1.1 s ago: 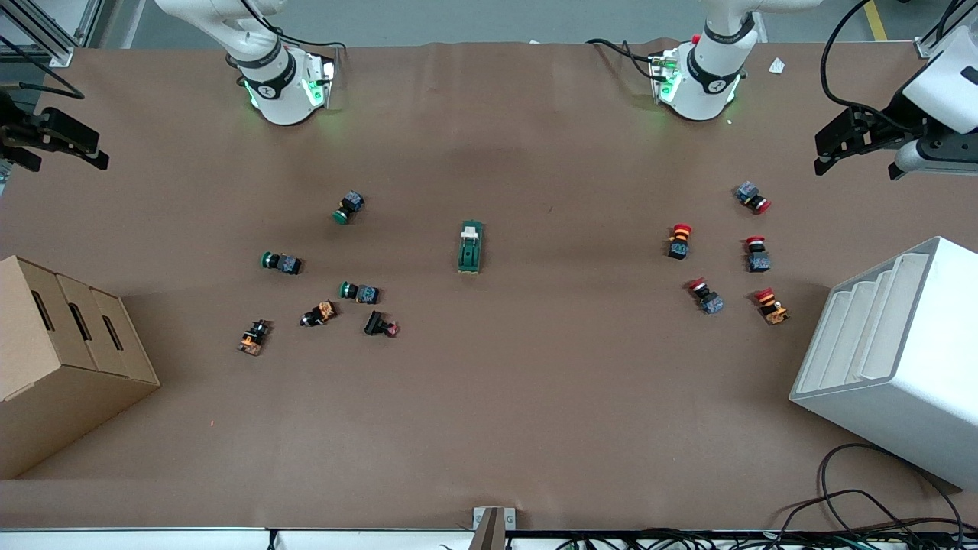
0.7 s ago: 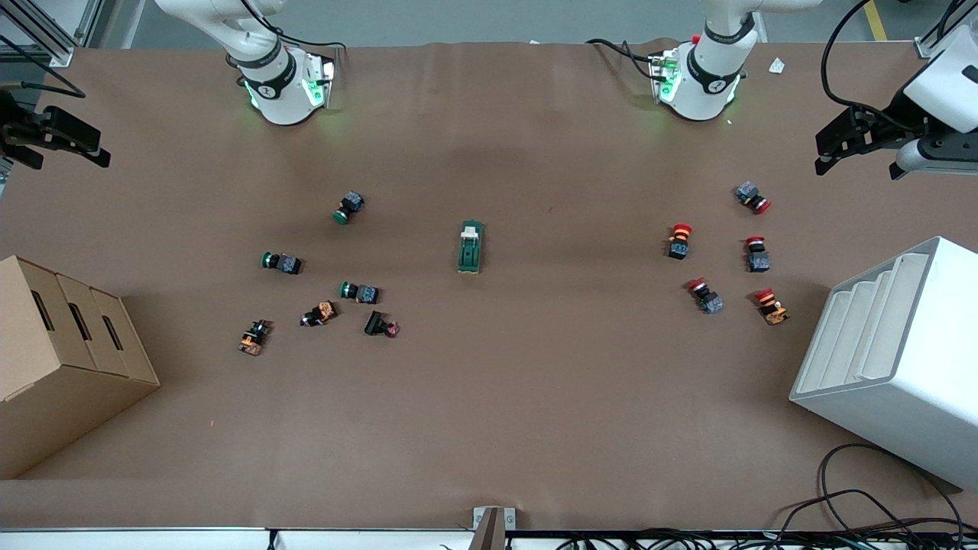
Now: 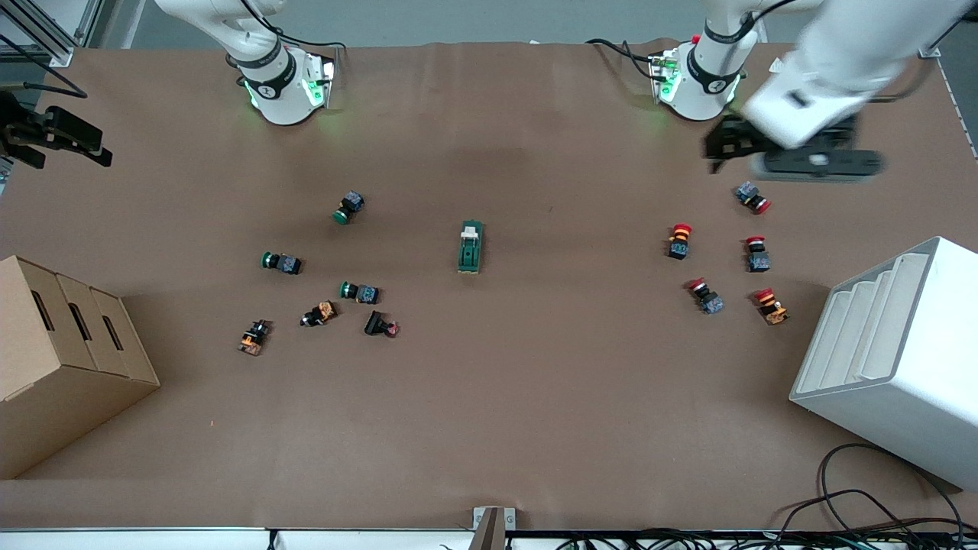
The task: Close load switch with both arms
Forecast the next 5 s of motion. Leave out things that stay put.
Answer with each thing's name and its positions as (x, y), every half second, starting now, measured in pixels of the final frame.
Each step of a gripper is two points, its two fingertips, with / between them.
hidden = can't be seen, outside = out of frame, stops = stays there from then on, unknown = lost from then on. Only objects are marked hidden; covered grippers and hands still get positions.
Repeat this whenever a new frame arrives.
robot's left gripper: (719, 167)/(783, 169) (562, 180)/(614, 173) (487, 181)/(530, 171) (462, 187)/(499, 179) (456, 204)/(493, 202) (457, 220)/(494, 221) stops
robot's right gripper: (45, 162)/(108, 160) (41, 162)/(104, 160) (59, 185)/(119, 184) (86, 228)/(141, 229) (172, 234)/(217, 252) (353, 237)/(383, 269) (424, 231)/(449, 261) (447, 225)/(471, 252) (464, 227)/(486, 252) (468, 230)/(489, 256) (467, 249)/(487, 278)

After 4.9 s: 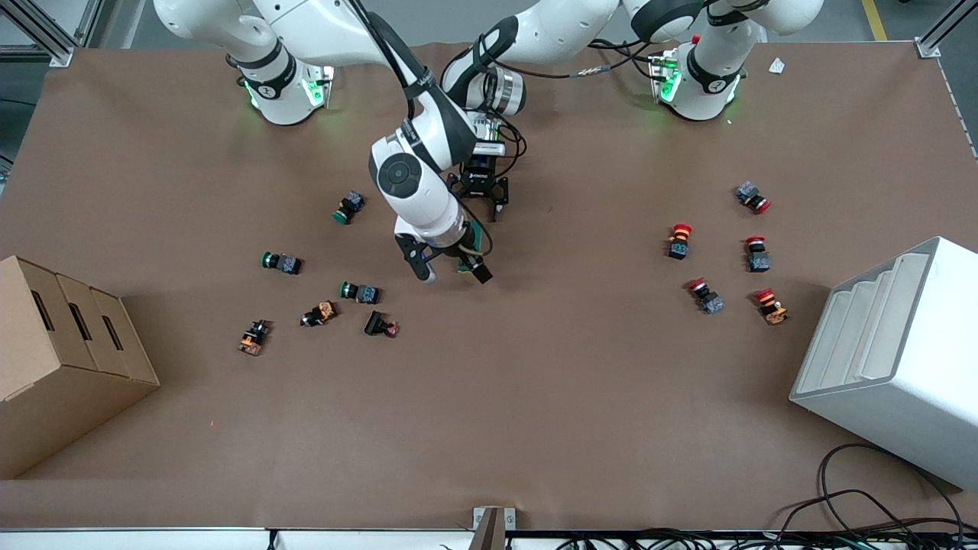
robot's left gripper: (457, 220)/(493, 223) (457, 220)/(493, 223) (457, 220)/(493, 223) (457, 220)/(493, 223) (455, 224)/(491, 223) (437, 221)/(474, 214) (437, 226)/(478, 212) (482, 232)/(534, 218) (603, 257)/(667, 247) (722, 239)/(792, 241) (802, 188)/(872, 193)
robot's right gripper: (467, 247)/(488, 277) (471, 258)/(491, 287) (473, 271)/(494, 300) (463, 286)/(485, 314) (407, 293)/(437, 319) (247, 303)/(290, 316) (116, 279)/(170, 285) (71, 261)/(132, 263) (55, 238)/(116, 240) (54, 231)/(115, 233) (48, 220)/(111, 222)

